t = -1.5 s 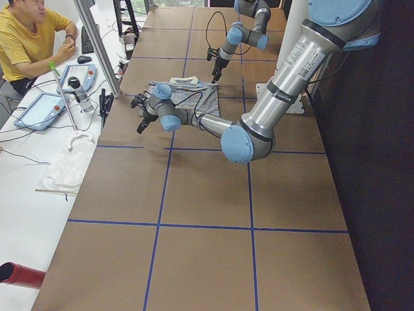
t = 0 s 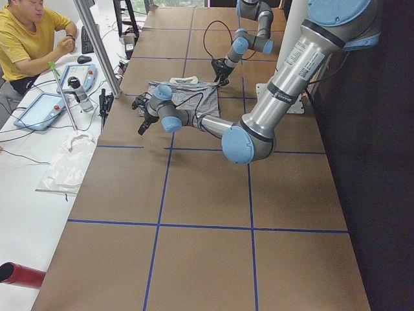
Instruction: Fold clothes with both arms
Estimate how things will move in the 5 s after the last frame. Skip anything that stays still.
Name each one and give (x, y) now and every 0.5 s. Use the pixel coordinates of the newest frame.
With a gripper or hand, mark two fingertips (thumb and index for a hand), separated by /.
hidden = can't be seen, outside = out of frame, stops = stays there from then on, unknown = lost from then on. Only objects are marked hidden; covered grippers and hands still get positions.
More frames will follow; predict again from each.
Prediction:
human hand on the left: (67, 38)/(72, 40) (49, 24)/(54, 21) (35, 13)/(40, 6) (35, 15)/(39, 8) (34, 17)/(38, 10) (34, 19)/(37, 12) (34, 20)/(36, 13) stops
robot's left gripper: (141, 134)/(150, 124) (142, 134)/(150, 124) (142, 134)/(151, 124) (142, 134)/(151, 124) (143, 134)/(151, 124) (150, 128)/(158, 117) (185, 112)/(188, 98) (217, 109)/(214, 96) (221, 112)/(219, 104) (223, 112)/(220, 105) (226, 111)/(224, 106)
robot's right gripper: (218, 87)/(216, 83) (217, 86)/(216, 84) (215, 83)/(215, 83) (219, 78)/(219, 78) (225, 77)/(225, 76) (224, 77)/(222, 70) (220, 72)/(221, 68) (216, 69)/(219, 66) stops

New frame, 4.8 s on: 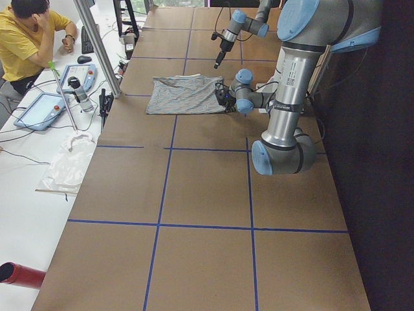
robot's right gripper: (215, 69)/(218, 66) (215, 69)/(218, 66) (215, 69)/(219, 66) (215, 76)/(220, 73) (216, 81)/(221, 77) (215, 84)/(221, 79) (214, 84)/(220, 79) (214, 85)/(220, 79) (214, 85)/(219, 80) (216, 84)/(217, 84) (215, 83)/(215, 83)

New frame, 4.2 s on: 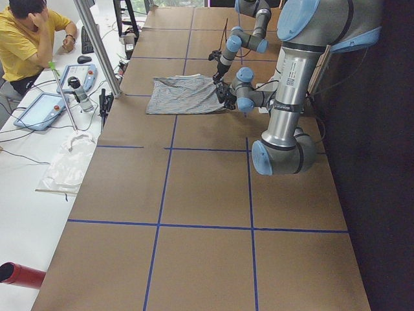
striped shirt: (187, 95) (187, 95) (187, 95) (187, 95) (187, 95) (187, 95) (187, 95) (188, 94) (190, 93) (194, 93) (209, 95)
robot's left gripper: (225, 107)/(225, 107) (225, 107)/(225, 107) (225, 107)/(225, 107) (225, 107)/(225, 107) (225, 107)/(225, 107) (225, 108)/(225, 107) (226, 108)/(225, 108) (226, 108)/(225, 107) (226, 105)/(225, 105) (233, 88)/(233, 88) (241, 80)/(241, 79)
robot's right gripper: (215, 85)/(218, 82) (216, 84)/(216, 84) (214, 83)/(216, 81) (212, 84)/(219, 78) (213, 85)/(219, 77) (213, 86)/(220, 79) (214, 86)/(218, 82) (215, 84)/(216, 84) (215, 83)/(215, 83) (220, 72)/(220, 72) (229, 65)/(229, 65)

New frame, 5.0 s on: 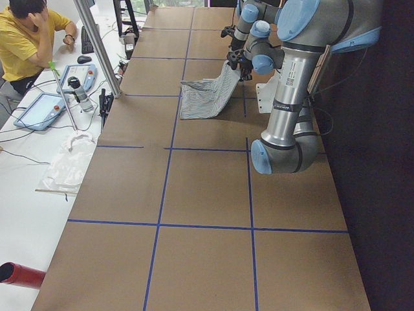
striped shirt: (209, 95) (205, 96) (202, 98) stops
human hand on the left: (31, 21)/(30, 14) (31, 21)/(30, 14) (31, 21)/(29, 14) (29, 20)/(27, 14) (26, 21)/(24, 14) (23, 21)/(21, 15) (20, 22)/(18, 15) (21, 22)/(19, 16) stops
robot's left gripper: (241, 79)/(241, 79) (230, 87)/(230, 87) (209, 92)/(209, 92) (190, 100)/(190, 100) (183, 107)/(183, 107) (183, 110)/(183, 106) (185, 111)/(188, 100) stops
robot's right gripper: (229, 65)/(229, 65) (223, 69)/(223, 69) (205, 79)/(205, 79) (194, 83)/(195, 83) (192, 85)/(193, 84) (190, 86)/(194, 83) (190, 86)/(197, 79) (197, 91)/(203, 82) (197, 93)/(202, 83) (182, 86)/(187, 76) (173, 78)/(178, 68)

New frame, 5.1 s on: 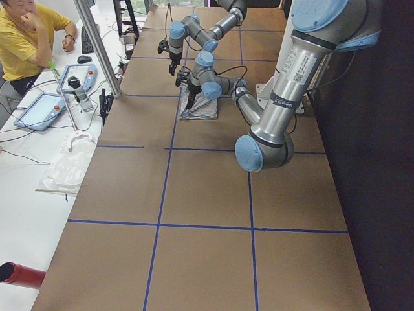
human hand on the left: (24, 21)/(23, 16) (29, 19)/(30, 12) (33, 17)/(35, 10) (35, 18)/(38, 11) (36, 18)/(40, 12) (37, 18)/(41, 11) (38, 17)/(42, 9) (38, 16)/(43, 8) (39, 16)/(44, 9) (35, 19)/(39, 13) (30, 23)/(33, 17)
robot's left gripper: (188, 109)/(191, 97) (192, 113)/(199, 101) (184, 132)/(194, 120) (180, 162)/(188, 147) (174, 214)/(184, 194) (183, 232)/(189, 208) (180, 226)/(187, 202) stops
robot's right gripper: (174, 76)/(179, 66) (187, 51)/(188, 41) (202, 21)/(200, 13) (210, 11)/(210, 4) (218, 10)/(218, 3) (220, 10)/(220, 3) (221, 7)/(221, 1) stops

